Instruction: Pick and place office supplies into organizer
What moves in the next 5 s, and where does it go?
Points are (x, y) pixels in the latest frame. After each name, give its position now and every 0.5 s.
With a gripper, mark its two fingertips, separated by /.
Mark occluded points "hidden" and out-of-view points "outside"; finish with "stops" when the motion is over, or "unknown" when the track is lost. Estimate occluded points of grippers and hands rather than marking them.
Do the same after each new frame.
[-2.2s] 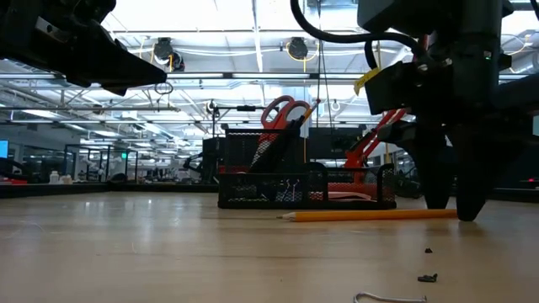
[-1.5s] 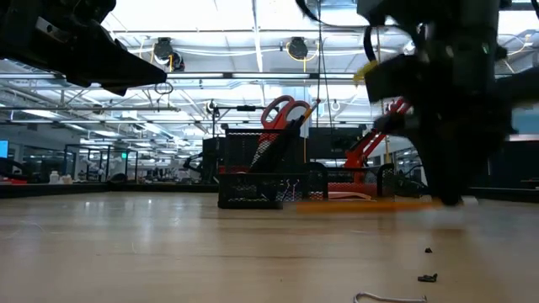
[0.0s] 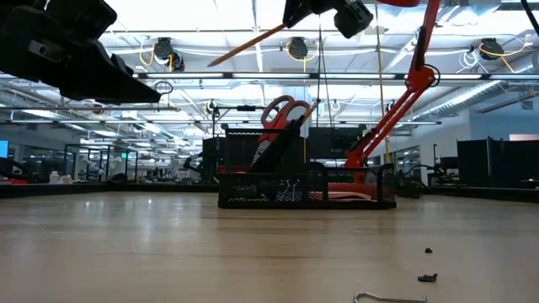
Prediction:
orange pencil: (254, 41) (270, 83) (269, 111) (264, 134) (269, 145) (271, 144) (272, 144) stops
black mesh desk organizer: (299, 175) (299, 175) (299, 175) (304, 174) (311, 173) stops
robot's left gripper: (161, 97)/(158, 96) (152, 80)/(147, 77) (152, 80)/(147, 77) (151, 85)/(146, 83) (150, 88)/(145, 86) (149, 90)/(144, 89) (149, 91)/(144, 89) (150, 90)/(144, 89) (156, 71)/(151, 70) (179, 42)/(176, 41) (201, 64)/(199, 63)
robot's right gripper: (295, 30)/(293, 28) (301, 68)/(298, 66) (297, 75)/(295, 73) (289, 109)/(287, 107) (286, 112)/(283, 111) (292, 123)/(289, 121) (288, 118)/(277, 108) (303, 19)/(298, 5) outside outside outside

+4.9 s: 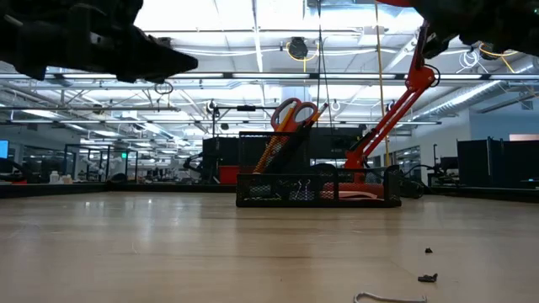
robot's left gripper: (198, 63)/(196, 61) (195, 63)/(195, 63) (142, 36)/(142, 36) (133, 32)/(133, 32) (133, 58)/(133, 58) (124, 88)/(124, 88) stops
robot's right gripper: (409, 2)/(408, 3) (405, 32)/(405, 32) (415, 48)/(415, 48) (428, 44)/(428, 44) (430, 58)/(430, 58) (436, 57)/(436, 57) (436, 59)/(436, 59) (436, 50)/(436, 50) stops

